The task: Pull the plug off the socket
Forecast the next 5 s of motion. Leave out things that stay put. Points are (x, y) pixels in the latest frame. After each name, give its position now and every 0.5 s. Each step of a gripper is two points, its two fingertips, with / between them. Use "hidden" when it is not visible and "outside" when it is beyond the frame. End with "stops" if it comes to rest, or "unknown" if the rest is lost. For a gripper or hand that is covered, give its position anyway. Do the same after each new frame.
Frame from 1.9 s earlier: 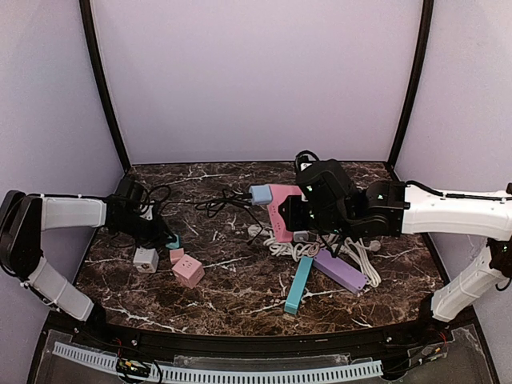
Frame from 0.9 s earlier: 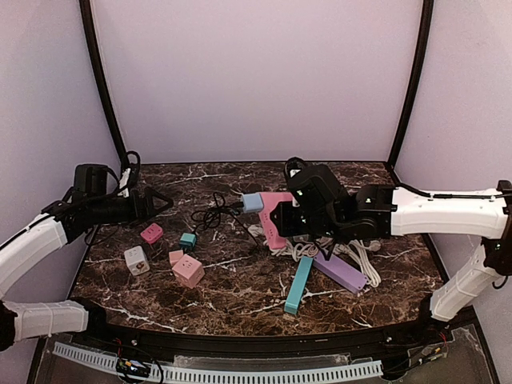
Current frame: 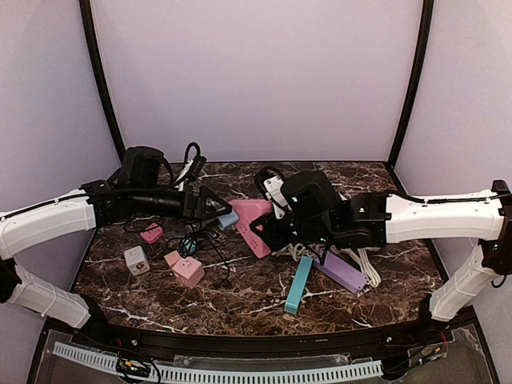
pink triangular socket: (253, 225) (251, 223) (250, 225) (250, 224) (250, 225) (248, 225) (246, 226) (245, 226) (244, 227) (243, 227) (248, 219)
light blue plug: (227, 219) (227, 217) (226, 220) (227, 219) (227, 220) (226, 220) (225, 221) (223, 221) (221, 221) (218, 221) (206, 217)
black cable: (198, 244) (198, 246) (197, 253) (198, 254) (198, 254) (197, 254) (197, 254) (195, 255) (193, 255) (191, 255) (180, 253)
robot's left gripper: (217, 214)/(230, 209) (216, 219)/(227, 214) (221, 220)/(226, 217) (222, 219)/(227, 215) (222, 221)/(226, 219) (221, 222)/(225, 219) (218, 220)/(222, 216) (216, 219)/(220, 216) (214, 221)/(218, 218) (211, 219)/(214, 216) (203, 219)/(207, 215)

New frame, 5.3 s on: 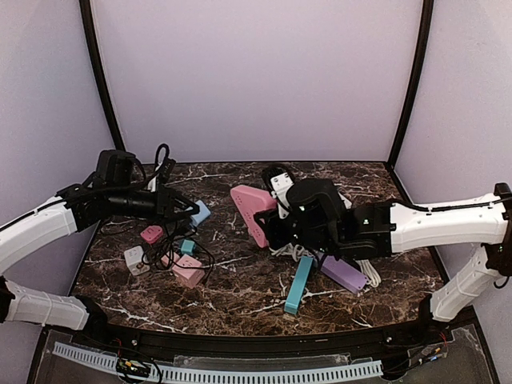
pink triangular socket: (254, 212) (248, 232) (226, 250) (226, 258) (234, 257) stops
light blue plug: (199, 213) (183, 218) (182, 219) (182, 223) (180, 228) (176, 238) (175, 244) stops
black cable: (171, 251) (160, 254) (159, 257) (159, 259) (158, 262) (158, 266) (159, 269) stops
robot's left gripper: (193, 212)/(197, 209) (177, 218)/(181, 215) (175, 219)/(180, 216) (175, 223)/(180, 221) (173, 229)/(178, 225) (171, 237)/(177, 235) (157, 238)/(180, 233) (141, 217)/(165, 211) (112, 204)/(134, 192) (93, 218)/(117, 207) (99, 227)/(125, 220)
robot's right gripper: (256, 217)/(266, 213) (249, 232)/(257, 230) (226, 250)/(233, 248) (218, 255)/(238, 252) (237, 229)/(268, 222) (259, 227)/(291, 220) (263, 224)/(296, 219) (288, 209)/(319, 208) (352, 193)/(377, 198) (381, 192)/(406, 196) (389, 215)/(415, 217)

